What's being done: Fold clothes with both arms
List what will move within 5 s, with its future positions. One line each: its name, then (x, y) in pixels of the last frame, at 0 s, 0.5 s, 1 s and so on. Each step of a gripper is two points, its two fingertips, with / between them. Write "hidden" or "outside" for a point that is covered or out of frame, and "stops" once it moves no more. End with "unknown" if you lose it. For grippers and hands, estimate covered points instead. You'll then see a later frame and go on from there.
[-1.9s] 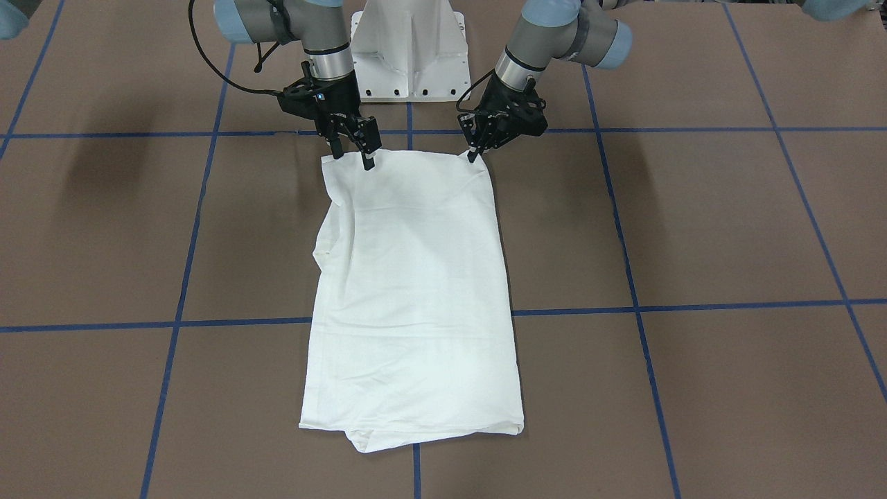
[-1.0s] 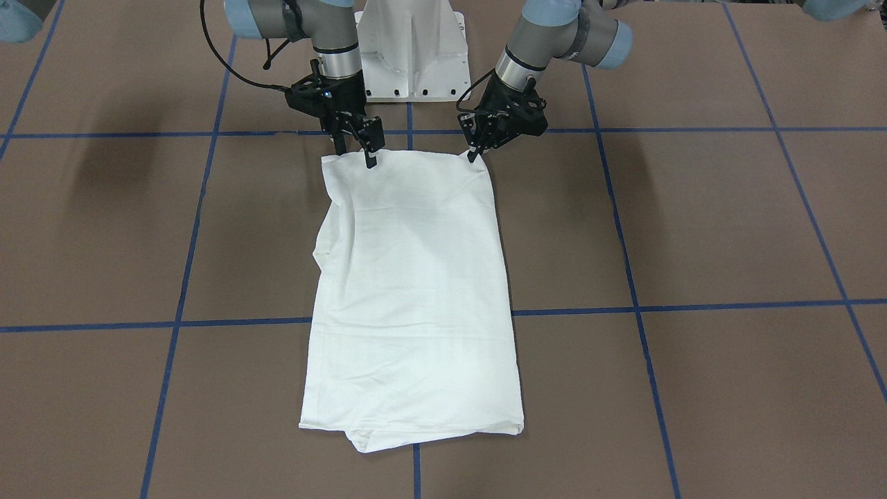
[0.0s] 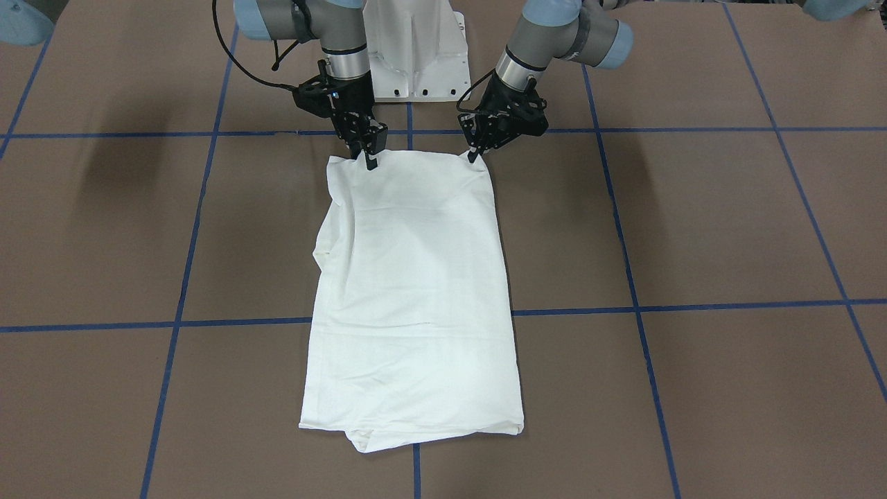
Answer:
white folded garment: (412, 301) (413, 265) (414, 230) (415, 202) (419, 204) (421, 242) (422, 248) (423, 255) stops
robot's left gripper: (472, 162)/(471, 162) (472, 161)/(471, 160) (464, 132)/(463, 132) (472, 50)/(471, 50) (480, 108)/(479, 107) (497, 205)/(495, 205) (502, 274)/(501, 274) (506, 283)/(504, 283) (578, 304)/(531, 291) (598, 307)/(544, 291) (598, 306)/(545, 291)
robot's right gripper: (372, 170)/(358, 163) (365, 170)/(364, 169) (360, 144)/(358, 143) (348, 80)/(346, 79) (357, 111)/(355, 110) (370, 188)/(368, 187) (382, 257)/(380, 256) (382, 271)/(379, 270) (420, 262)/(380, 248) (421, 283)/(378, 266) (396, 316)/(355, 295)

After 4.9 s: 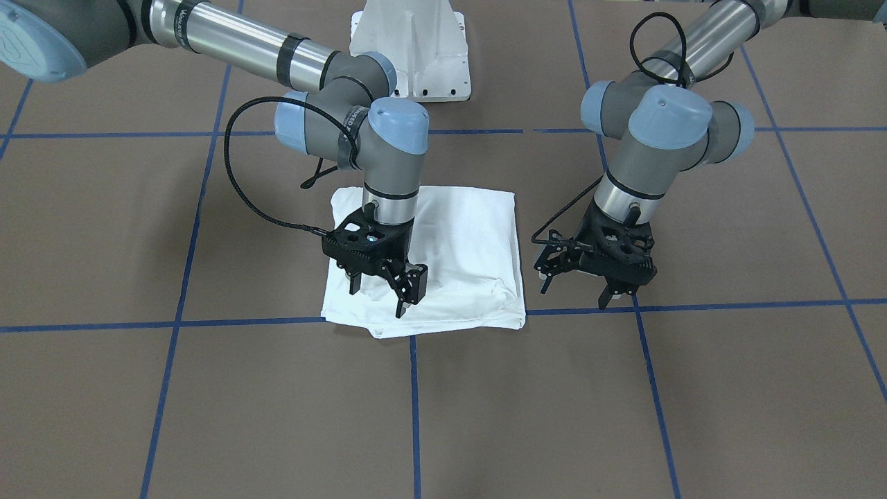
robot's left gripper: (598, 306)/(545, 291) (597, 305)/(544, 290) (597, 305)/(544, 291) (600, 303)/(548, 290) (590, 298)/(538, 284) (536, 274)/(488, 262) (527, 293)/(479, 286) (565, 342)/(514, 342) (607, 364)/(550, 363) (683, 300)/(618, 284) (865, 254)/(791, 235)
robot's right gripper: (398, 315)/(356, 293) (392, 310)/(358, 292) (372, 307)/(369, 306) (348, 322)/(346, 321) (370, 332)/(333, 314) (355, 322)/(300, 307) (341, 311)/(287, 299) (339, 311)/(285, 299) (336, 308)/(281, 297) (247, 291)/(186, 287) (35, 258)/outside

